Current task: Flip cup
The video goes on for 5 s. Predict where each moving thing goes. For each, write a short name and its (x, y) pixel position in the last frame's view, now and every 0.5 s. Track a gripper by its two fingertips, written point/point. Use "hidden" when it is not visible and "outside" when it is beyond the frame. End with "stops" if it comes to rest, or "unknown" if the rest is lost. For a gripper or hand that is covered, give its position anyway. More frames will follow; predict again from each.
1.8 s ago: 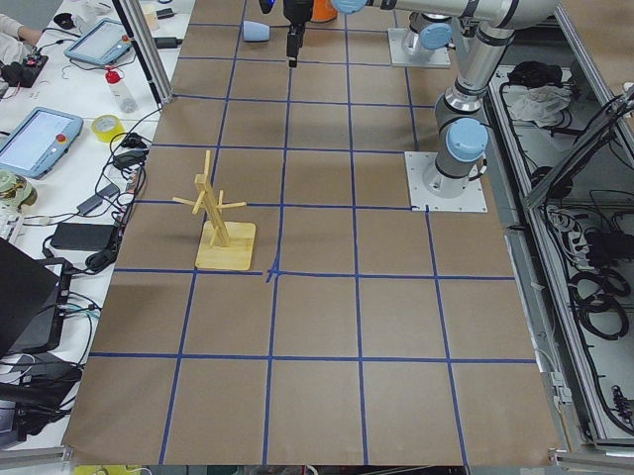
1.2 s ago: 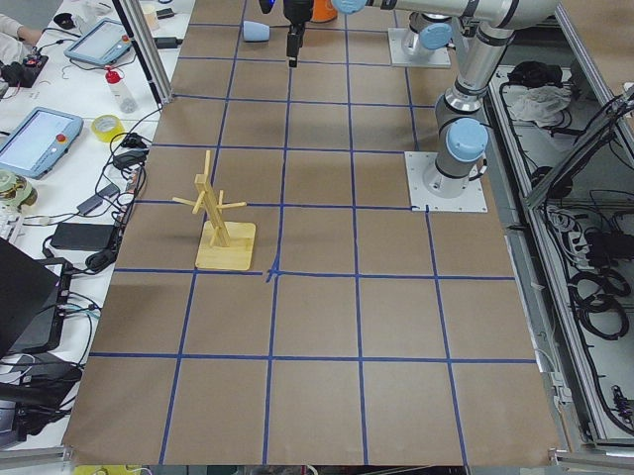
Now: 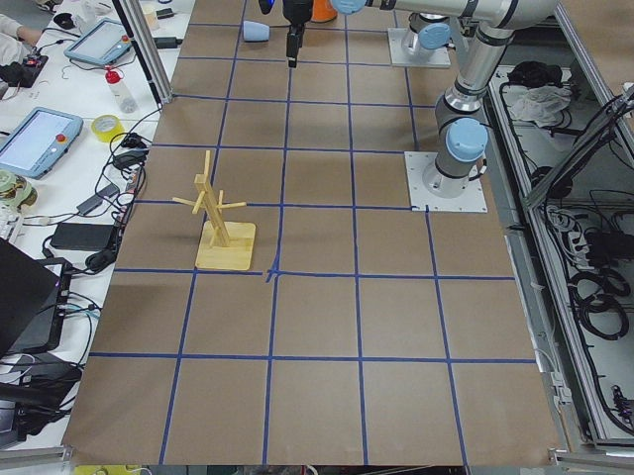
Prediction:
light blue cup: (256, 32) (256, 32) (256, 32) (256, 32) (256, 32) (254, 41) (254, 53) (259, 69) (264, 86) (268, 101) (269, 104)
robot's right gripper: outside (257, 4)/outside (248, 25)/(249, 12) (250, 40)/(251, 27) (251, 44)/(251, 32) (249, 44)/(246, 34) (258, 70)/(247, 60) (267, 93)/(249, 85) (273, 106)/(253, 101) (279, 111)/(259, 108) (282, 117)/(263, 114)

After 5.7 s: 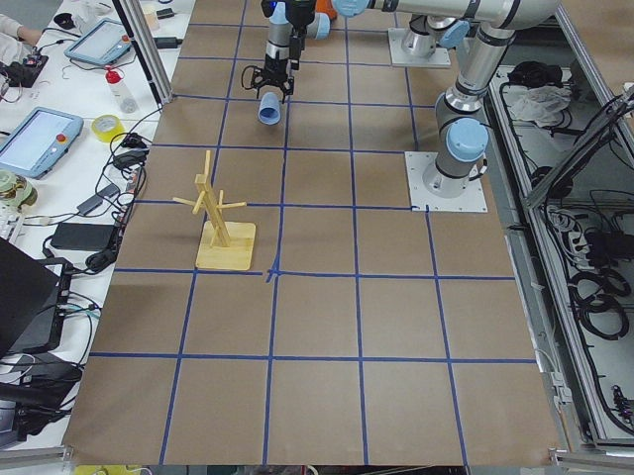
robot's left gripper: (295, 71)/(300, 52) (295, 70)/(300, 51) (294, 67)/(298, 48) (286, 76)/(287, 51) (272, 92)/(272, 64) (268, 104)/(266, 77) (262, 112)/(260, 86) (264, 117)/(261, 92) (269, 111)/(264, 87) (272, 110)/(266, 87) (268, 104)/(264, 89)
robot's right gripper: (283, 103)/(260, 98) (287, 58)/(264, 51) (300, 7)/outside outside outside outside outside outside stops

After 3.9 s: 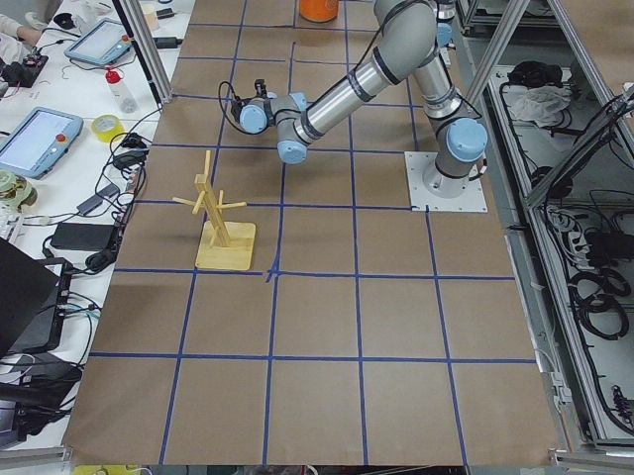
light blue cup: (269, 108) (269, 107) (268, 106) (266, 104) (262, 102) (257, 100) (252, 114) (246, 132) (238, 148) (231, 162) (231, 163)
robot's left gripper: (268, 111)/(263, 87) (272, 111)/(266, 87) (270, 105)/(264, 88) (266, 101)/(263, 93) (263, 95)/(262, 93) (254, 88)/(253, 87) (251, 104)/(251, 102) (248, 123)/(248, 122) (237, 145)/(238, 144) (235, 152)/(236, 151) (235, 154)/(236, 151)

